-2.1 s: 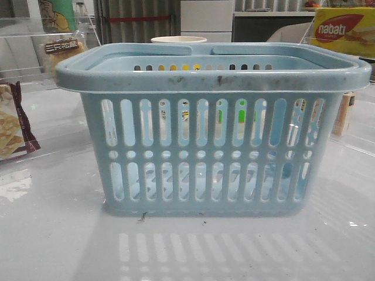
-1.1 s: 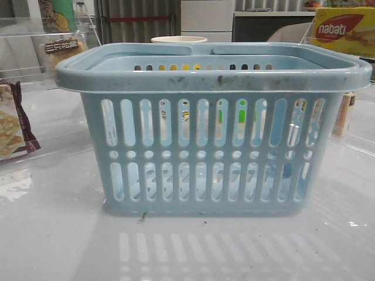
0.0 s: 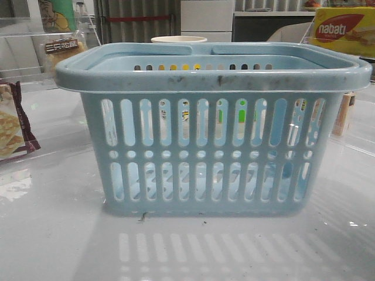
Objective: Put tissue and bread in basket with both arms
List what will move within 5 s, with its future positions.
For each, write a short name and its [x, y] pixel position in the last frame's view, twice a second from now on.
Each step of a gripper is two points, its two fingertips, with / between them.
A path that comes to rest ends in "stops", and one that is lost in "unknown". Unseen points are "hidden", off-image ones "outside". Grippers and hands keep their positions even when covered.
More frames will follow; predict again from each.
black tissue pack: hidden hidden hidden hidden hidden hidden hidden hidden [287, 11] [273, 88] [258, 171]

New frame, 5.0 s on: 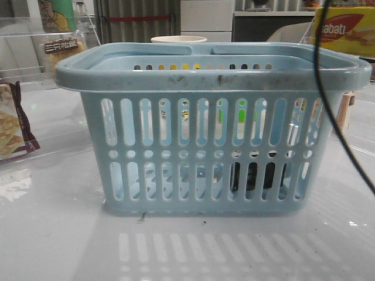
bread in clear wrapper: [64, 55] [64, 55] [64, 55] [64, 55] [64, 55] [64, 55] [65, 55] [68, 53] [69, 48] [87, 35] [128, 28]
left gripper: outside outside outside outside outside [4, 38]/[31, 42] [25, 48]/[66, 51] [56, 49]/[76, 41] [63, 43]/[77, 31] [59, 36]/[75, 23] outside

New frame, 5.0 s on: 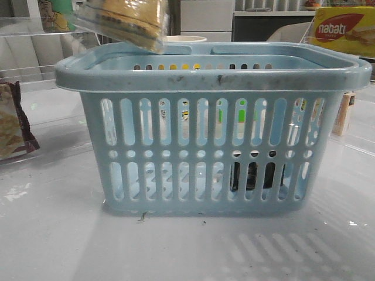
bread in clear wrapper: [126, 19] [162, 150] [183, 166] stops

